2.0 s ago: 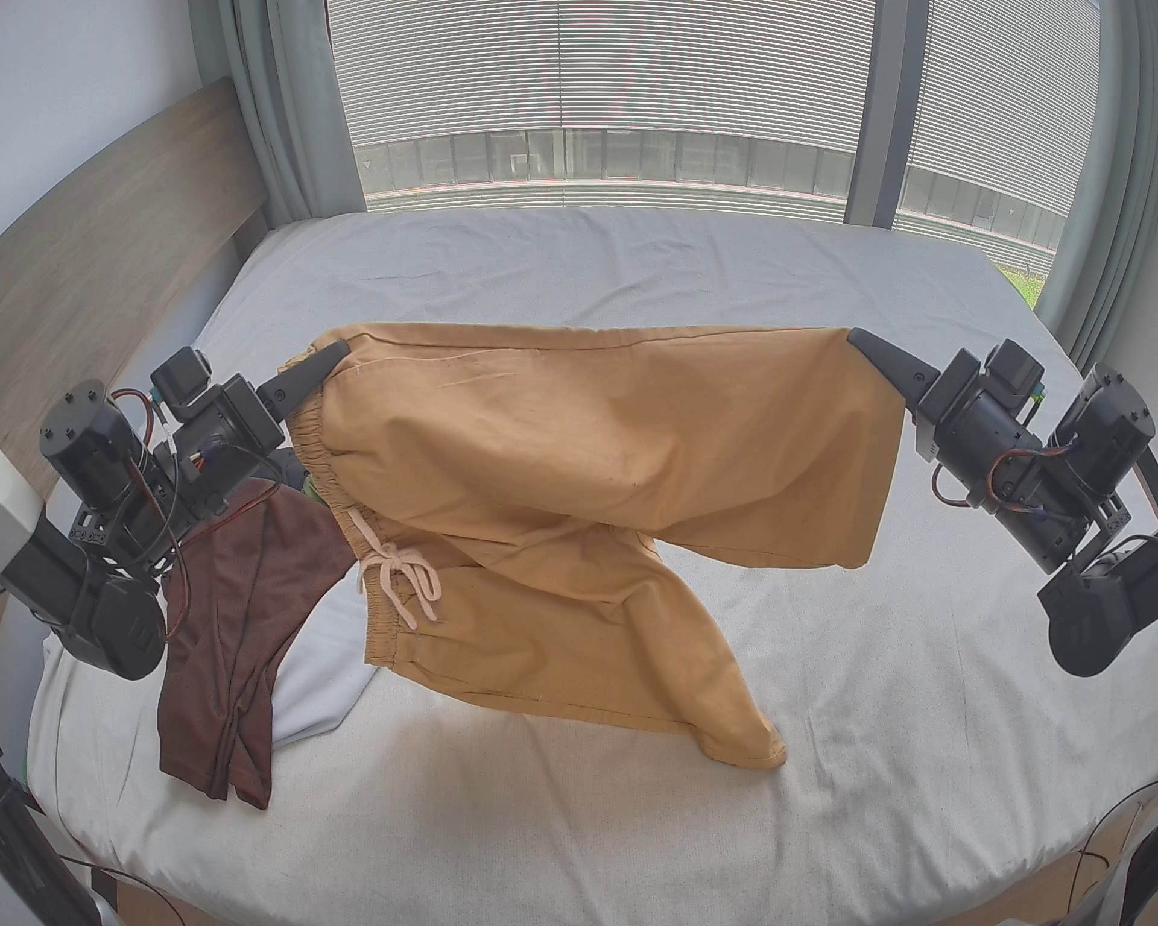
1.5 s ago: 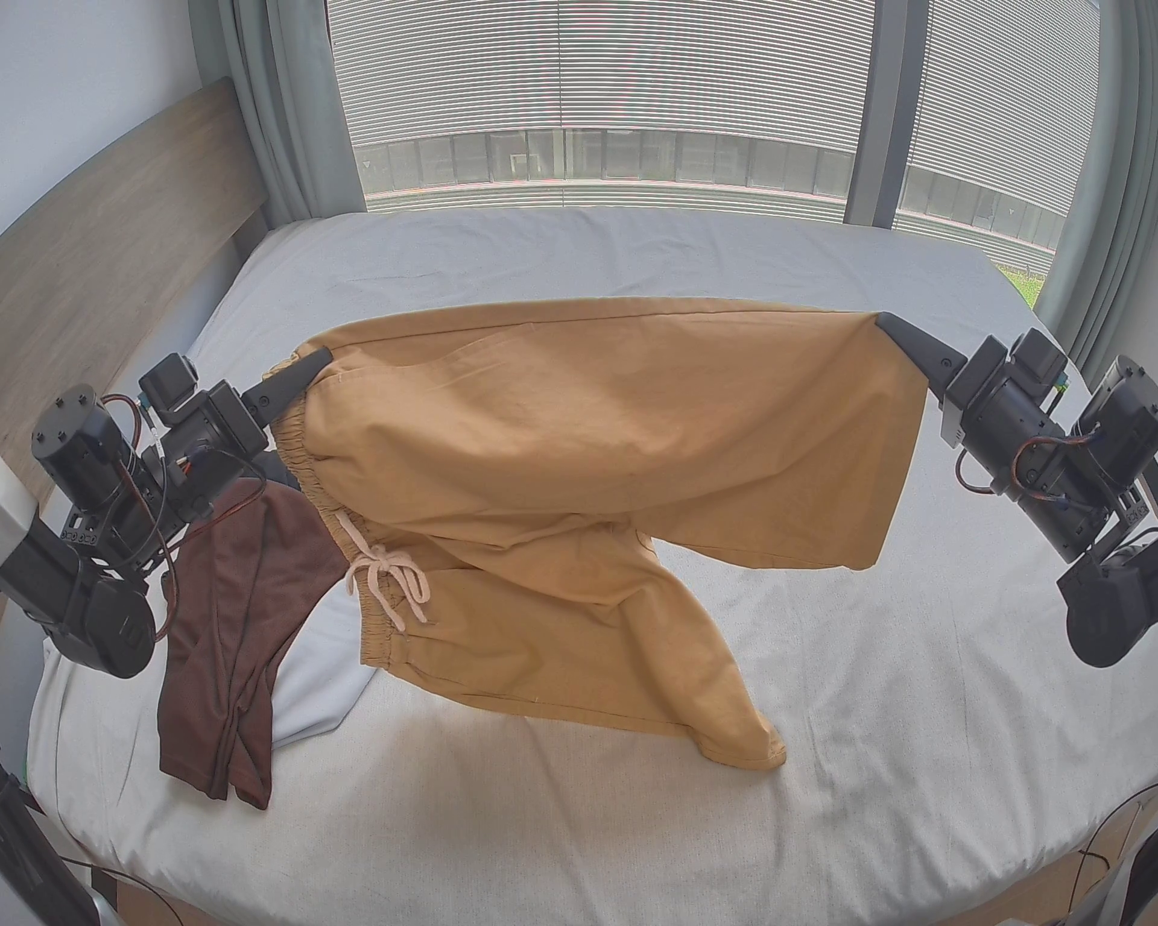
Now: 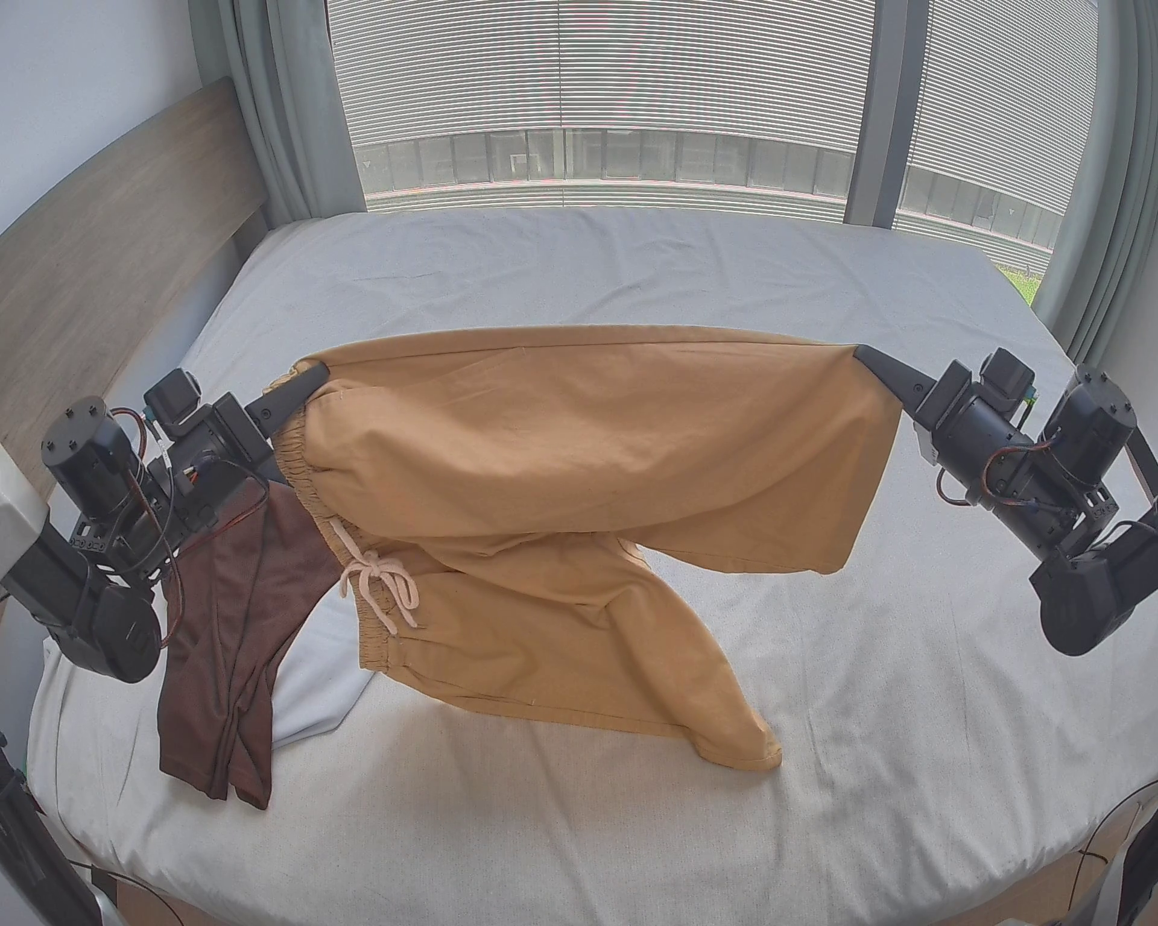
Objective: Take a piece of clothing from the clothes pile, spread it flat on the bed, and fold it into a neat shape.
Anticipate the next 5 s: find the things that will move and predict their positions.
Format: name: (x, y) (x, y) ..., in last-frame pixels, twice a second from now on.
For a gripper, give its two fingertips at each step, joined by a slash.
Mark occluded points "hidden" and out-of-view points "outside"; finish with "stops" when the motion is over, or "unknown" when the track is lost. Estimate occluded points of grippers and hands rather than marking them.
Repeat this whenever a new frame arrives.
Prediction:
tan drawstring shorts: (572, 514) (573, 518) (574, 522) (575, 526) (572, 528) (564, 546) (561, 562) stops
robot's left gripper: (317, 371)/(319, 369) (342, 360)/(344, 358) (363, 365)/(364, 363) (382, 365)/(384, 364) (396, 365)/(398, 363) (387, 377)/(422, 345) (377, 403)/(414, 366) (349, 445)/(392, 410) (350, 497)/(392, 467) (352, 527)/(393, 502) (350, 533)/(391, 508)
robot's right gripper: (864, 344)/(865, 347) (846, 354)/(848, 355) (829, 367)/(830, 368) (805, 385)/(806, 386) (788, 380)/(789, 381) (778, 362)/(805, 392) (783, 406)/(812, 435) (773, 454)/(803, 481) (747, 546)/(784, 570) (736, 632)/(777, 656) (703, 650)/(741, 681)

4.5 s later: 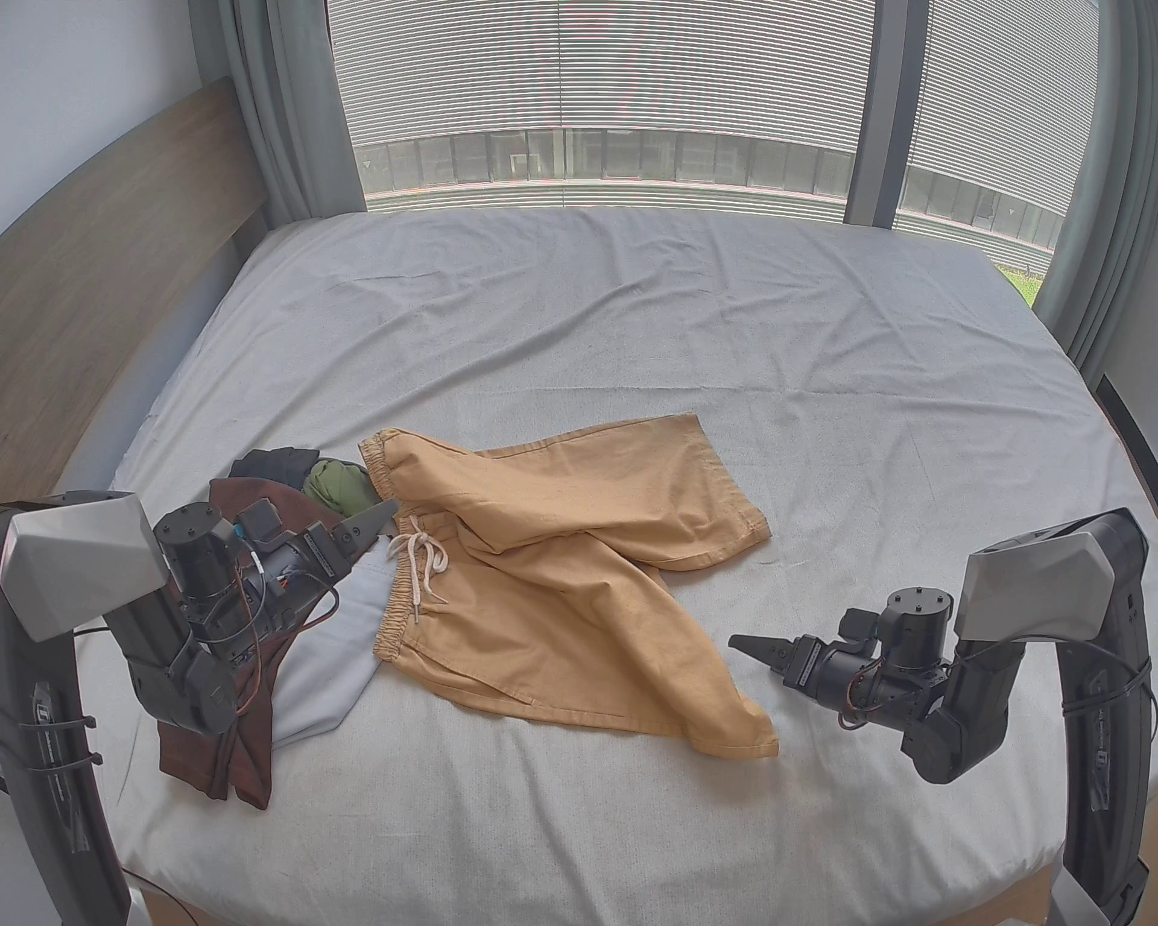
robot's left gripper: (352, 527)/(393, 502) (350, 533)/(391, 508) (351, 535)/(393, 510) (355, 541)/(396, 517) (357, 547)/(399, 523) (358, 551)/(402, 531) stops
robot's right gripper: (736, 632)/(777, 656) (703, 650)/(741, 681) (645, 615)/(683, 654) (623, 608)/(662, 647) (564, 638)/(610, 673) (636, 590)/(674, 628) (682, 631)/(734, 628) (678, 659)/(732, 636) (633, 641)/(689, 616) (616, 636)/(674, 611) (612, 652)/(663, 629)

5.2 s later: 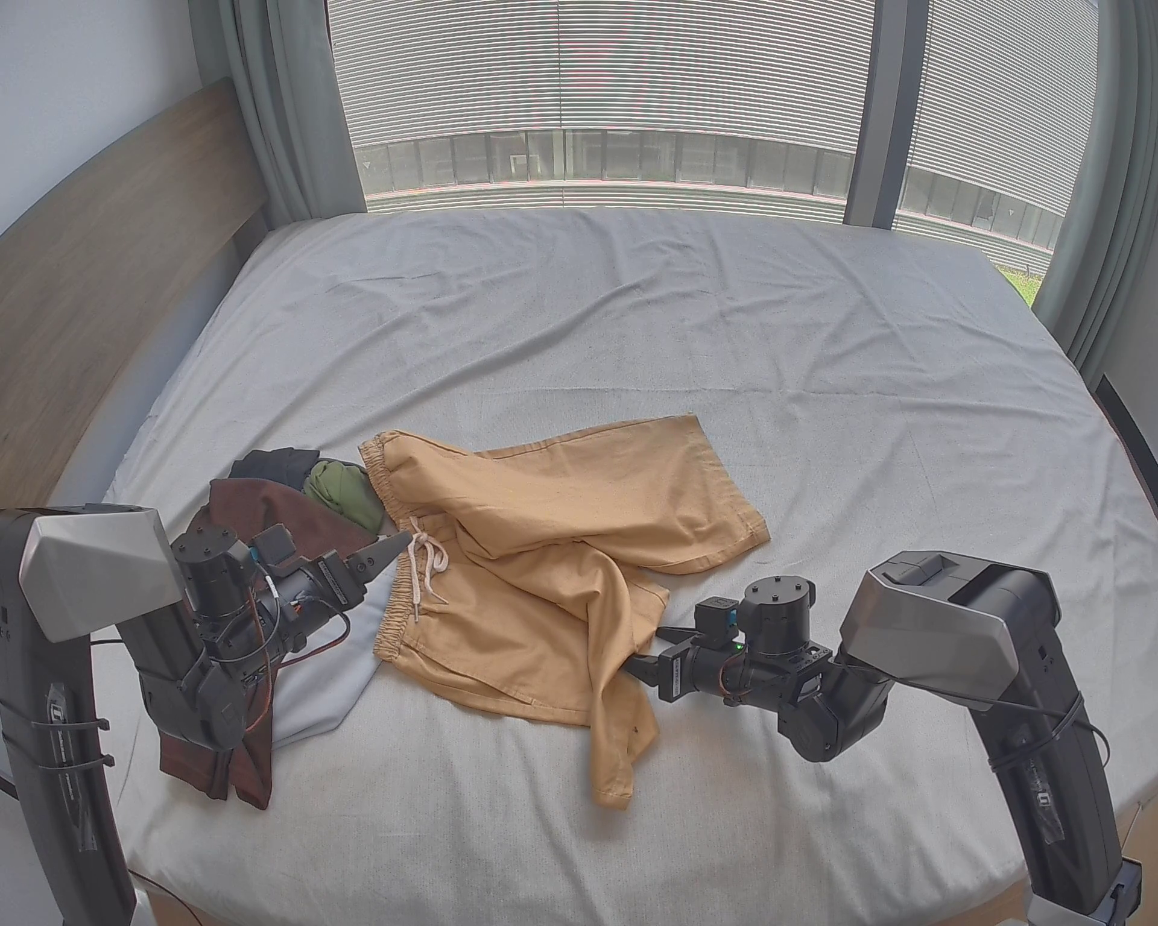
tan drawstring shorts: (550, 568) (552, 568) (561, 572) (569, 573) (576, 573) stops
robot's left gripper: (363, 556)/(407, 535) (363, 555)/(407, 535) (363, 555)/(407, 535) (363, 555)/(408, 535) (367, 556)/(412, 537) (367, 563)/(411, 544) (347, 592)/(393, 573) (357, 644)/(404, 626) (376, 651)/(422, 635) (394, 642)/(404, 639) (393, 639)/(397, 637)
robot's right gripper: (614, 653)/(658, 633) (642, 645)/(644, 644) (700, 631)/(702, 631) (742, 608)/(743, 607) (770, 573)/(772, 573) (768, 560)/(782, 558) (762, 566)/(819, 559) (749, 575)/(805, 570) (750, 574)/(805, 569) (751, 584)/(806, 578) (741, 685)/(793, 682)

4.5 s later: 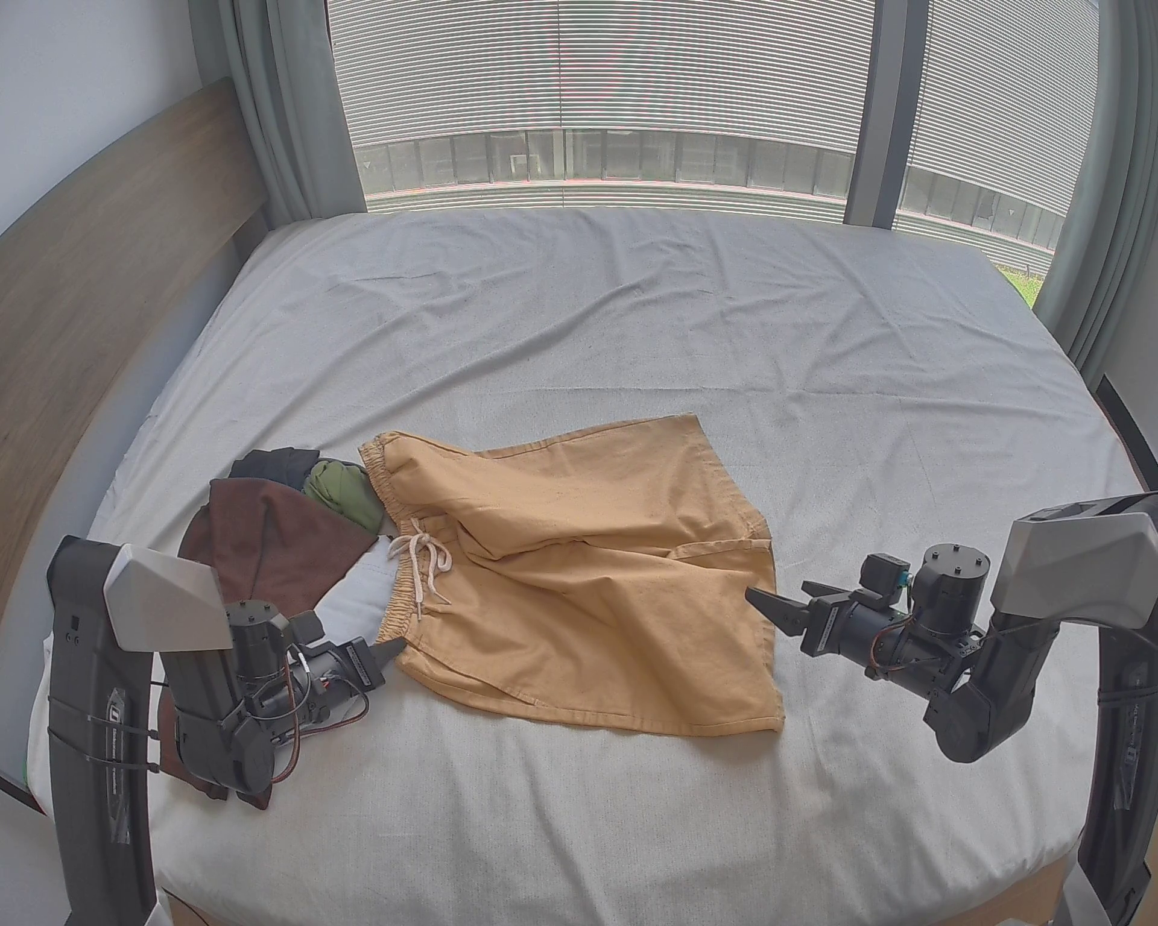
tan drawstring shorts: (579, 573) (579, 575) (579, 577) (579, 579) (578, 579) (578, 585) (579, 598) (579, 614) stops
robot's left gripper: (394, 642)/(404, 639) (393, 639)/(397, 637) (371, 614)/(374, 612) (372, 611)/(376, 609) (371, 610)/(375, 608) (364, 621)/(367, 620) (359, 682)/(363, 681) (347, 723)/(352, 723) (329, 734)/(373, 732) (305, 718)/(359, 713) (304, 711)/(358, 706)
robot's right gripper: (751, 584)/(806, 578) (741, 685)/(793, 682) (742, 708)/(791, 713) (727, 724)/(777, 726) (750, 728)/(756, 728) (775, 728)/(777, 728) (788, 737)/(790, 737) (791, 749)/(794, 748) (777, 749)/(806, 745) (798, 709)/(850, 703) (812, 688)/(864, 684)

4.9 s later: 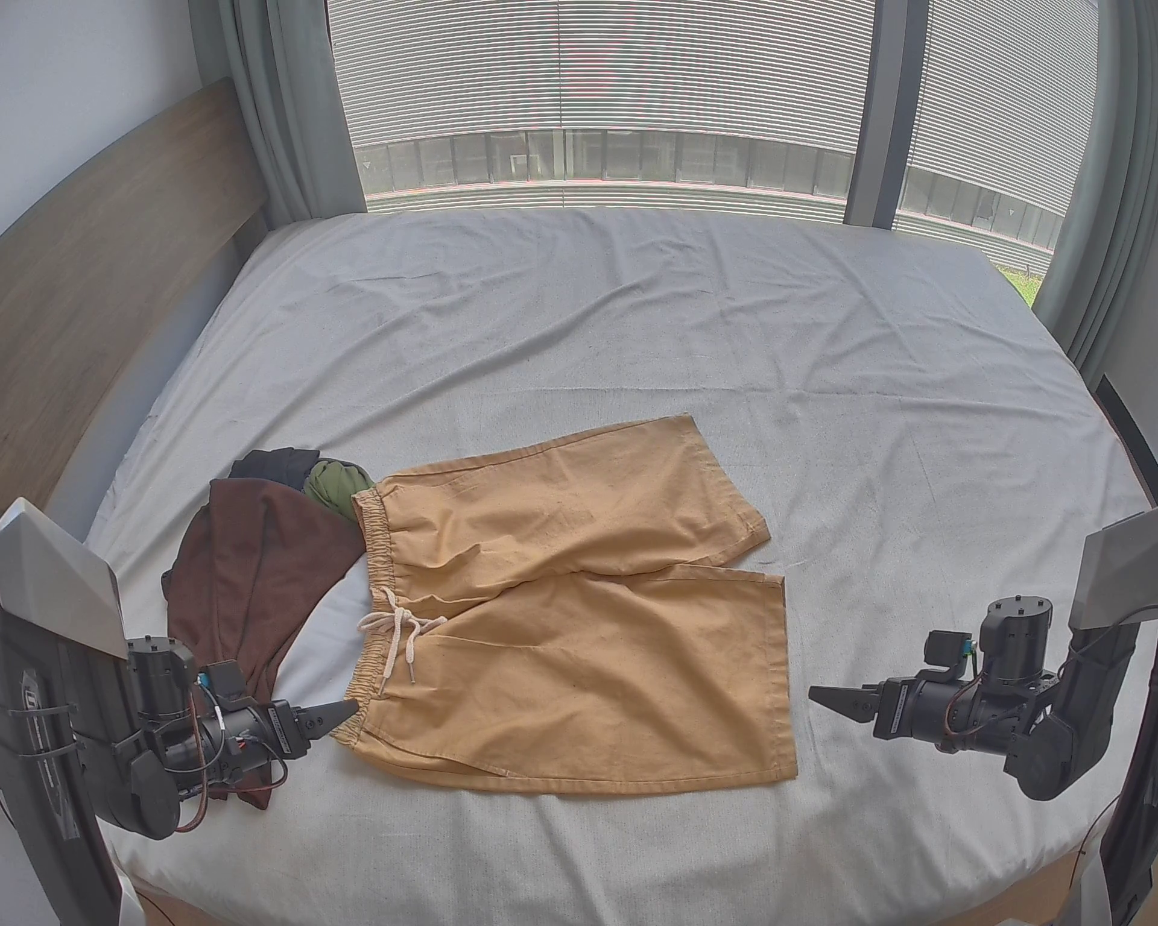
tan drawstring shorts: (579, 617) (579, 617) (579, 617) (579, 617) (579, 617) (579, 618) (580, 620) (581, 622) (579, 631) (575, 619) (572, 588)
robot's left gripper: (300, 709)/(354, 704) (321, 722)/(376, 719) (331, 728)/(385, 724) (354, 727)/(358, 726) (354, 727)/(358, 727) (354, 727)/(358, 726) (354, 727)/(358, 726) (355, 741)/(359, 740) (347, 764)/(351, 765) (345, 714)/(349, 714) (340, 645)/(344, 645)
robot's right gripper: (814, 686)/(865, 683) (802, 702)/(854, 696) (800, 706)/(853, 699) (785, 723)/(838, 715) (755, 763)/(810, 751) (740, 767)/(796, 756) (768, 763)/(771, 762) (784, 762)/(787, 762) (803, 765)/(807, 764) (804, 700)/(807, 700) (807, 628)/(811, 628)

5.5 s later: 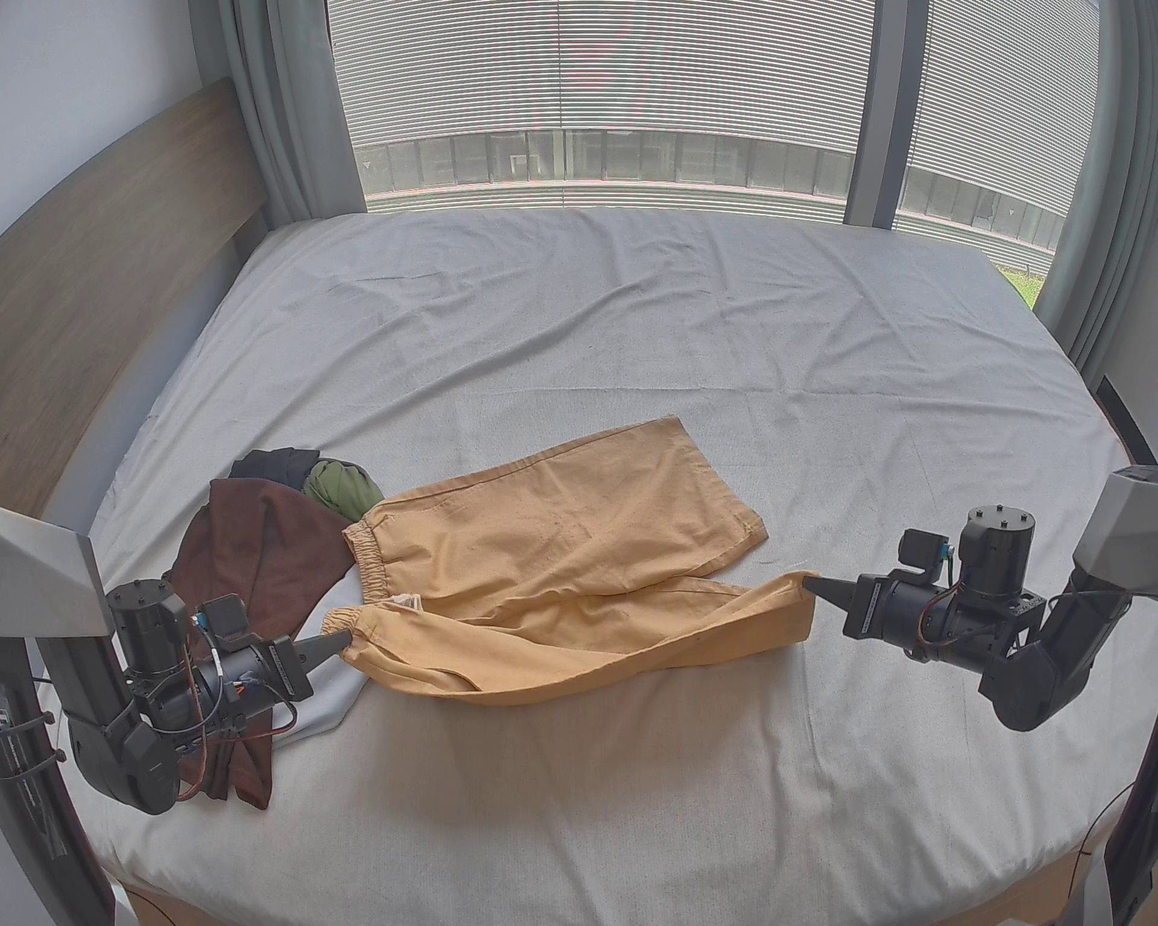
tan drawstring shorts: (572, 572) (574, 559) (575, 543) (575, 530) (575, 524) (575, 523) (572, 524) (562, 528) stops
robot's left gripper: (343, 633)/(346, 633) (342, 621)/(346, 620) (341, 613)/(345, 612) (337, 592)/(340, 590) (333, 568)/(336, 566) (331, 555)/(334, 552) (337, 552)/(341, 549) (340, 540)/(347, 533) (314, 544)/(354, 503) (318, 539)/(358, 500) (337, 553)/(389, 531)
robot's right gripper: (808, 577)/(811, 577) (801, 519)/(804, 520) (790, 454)/(793, 455) (773, 400)/(776, 401) (754, 383)/(757, 384) (735, 369)/(738, 370) (724, 377)/(727, 378) (713, 394)/(727, 399) (700, 378)/(753, 397) (703, 404)/(754, 424) (704, 480)/(750, 493)

